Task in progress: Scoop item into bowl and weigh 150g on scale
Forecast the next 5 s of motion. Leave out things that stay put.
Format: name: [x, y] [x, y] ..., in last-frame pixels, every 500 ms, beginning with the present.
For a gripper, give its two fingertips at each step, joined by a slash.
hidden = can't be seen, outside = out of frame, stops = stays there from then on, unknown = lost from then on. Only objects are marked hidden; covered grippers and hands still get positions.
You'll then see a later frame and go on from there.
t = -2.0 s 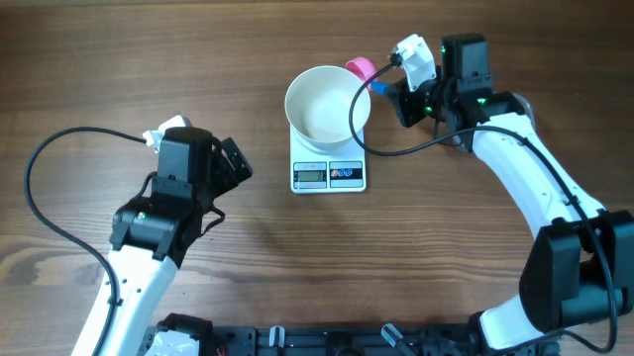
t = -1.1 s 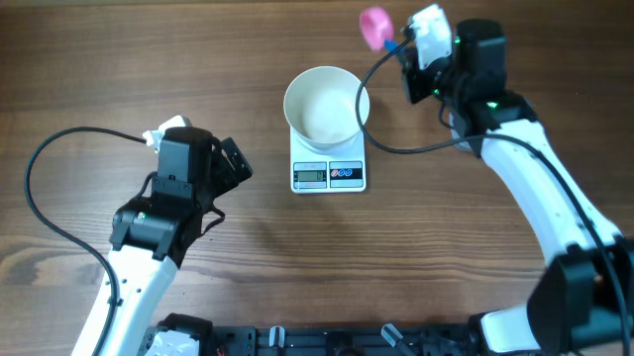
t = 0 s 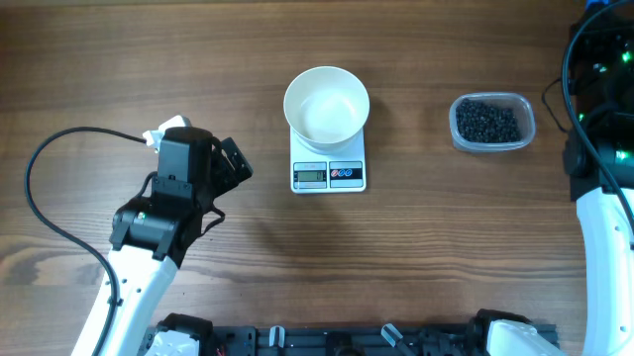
pink scoop with blue handle: [592, 1] [544, 2] [541, 7] [532, 18] [528, 20] [528, 20] [531, 21] [546, 21] [561, 21] [570, 27] [549, 61]
robot's left gripper: [189, 174]/[235, 149] [189, 174]/[235, 149] [232, 154]/[279, 149] [257, 170]/[310, 182] [254, 169]/[307, 179] [256, 167]/[309, 178] [258, 168]/[310, 180] [262, 170]/[313, 185] stops
robot's right gripper: [598, 5]/[598, 9] [551, 21]/[553, 24] [550, 33]/[552, 35] [542, 49]/[544, 51] [537, 51]/[540, 53] [537, 51]/[540, 53] [540, 51]/[543, 53] [540, 51]/[543, 53] [546, 52]/[548, 53] [587, 47]/[588, 50] [550, 72]/[554, 73]

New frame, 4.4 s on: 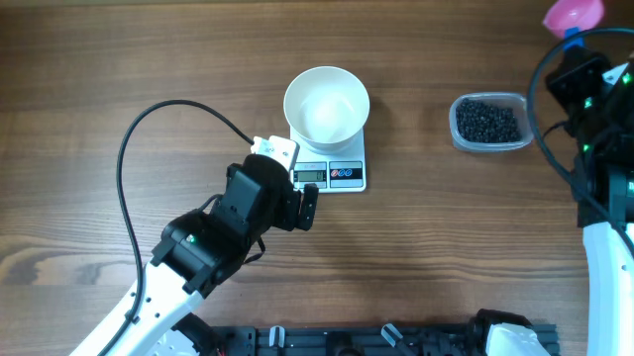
pink scoop with blue handle: [574, 21] [553, 54] [533, 88] [513, 122] [505, 117] [498, 126] [494, 126] [499, 126] [499, 125] stops
robot's right gripper: [576, 49]/[578, 52] [575, 64]/[578, 66] [515, 107]/[519, 107] [521, 130]/[525, 130] [507, 130]/[510, 129] [507, 138]/[510, 138] [501, 136]/[504, 135] [508, 137]/[511, 137] [508, 136]/[511, 137] [509, 131]/[511, 132] [509, 131]/[511, 132]

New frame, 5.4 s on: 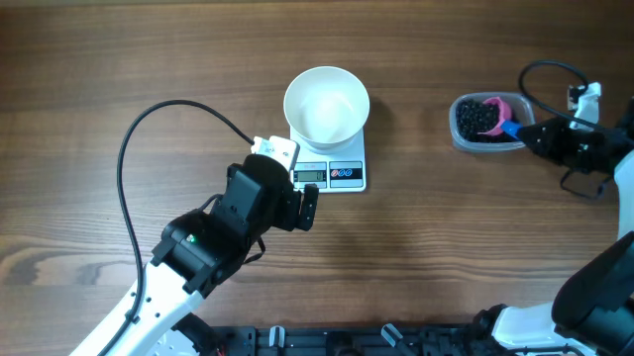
pink scoop with blue handle: [502, 120] [525, 118] [515, 98] [412, 84] [362, 85] [345, 82] [344, 85] [454, 46] [500, 92] [498, 123] [494, 125]
robot's right gripper: [519, 132]/[521, 133] [550, 136]/[551, 137] [552, 123]/[552, 125] [450, 101]/[450, 102] [368, 101]/[369, 100] [369, 89]/[372, 88] [362, 104]/[364, 101] [424, 67]/[427, 66] [521, 132]/[525, 132] [493, 144]/[496, 144] [495, 144]/[497, 144]

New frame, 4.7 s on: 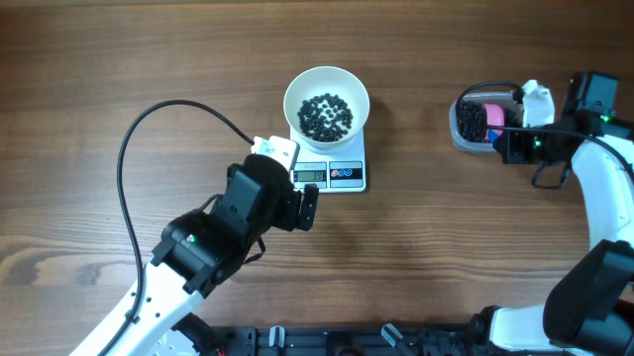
pink scoop with blue handle: [494, 125] [493, 125] [492, 125] [492, 123] [492, 124] [493, 123] [497, 115] [462, 97] [425, 82] [382, 76] [352, 72]
robot's right gripper: [496, 144]/[498, 144] [497, 143]/[499, 143] [500, 140]/[502, 141] [505, 139]/[507, 139] [503, 140]/[505, 141] [503, 138]/[505, 139] [530, 137]/[531, 138] [548, 126]/[547, 128] [430, 99]/[430, 101] [382, 96]/[384, 95] [372, 96]/[374, 94]

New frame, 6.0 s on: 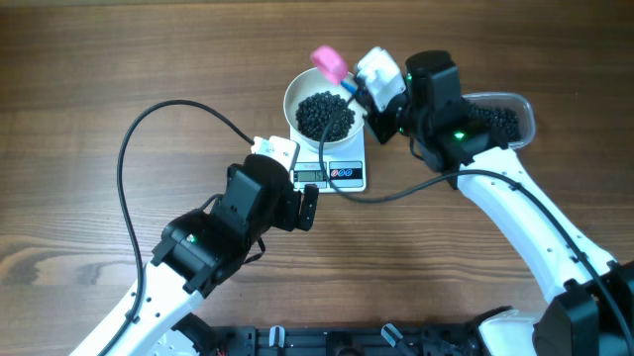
pink scoop with blue handle: [337, 71] [436, 96] [505, 115] [491, 124] [489, 128] [504, 120] [523, 103] [442, 85] [354, 83] [344, 84] [345, 81]
robot's right gripper: [360, 96]/[362, 93] [504, 111]/[508, 111] [510, 138]/[514, 138] [487, 146]/[490, 145] [498, 148]/[500, 148] [520, 141]/[522, 142] [544, 129]/[545, 130] [486, 106]/[486, 107] [368, 102]/[369, 102] stops

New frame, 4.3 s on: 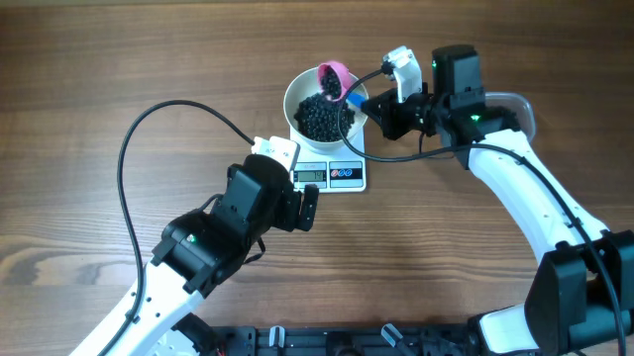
pink scoop with blue handle: [342, 86] [347, 80] [342, 83] [483, 89] [506, 115] [484, 128] [484, 131] [487, 129] [500, 114] [489, 90] [404, 85]
robot's right gripper: [364, 105]/[366, 104] [370, 102]/[372, 101] [360, 108]/[363, 105] [508, 100]/[511, 100] [513, 140]/[517, 139] [489, 148]/[492, 148] [495, 151]/[497, 150] [500, 146]/[502, 146] [524, 136]/[525, 137] [526, 119]/[526, 120] [425, 98]/[425, 99]

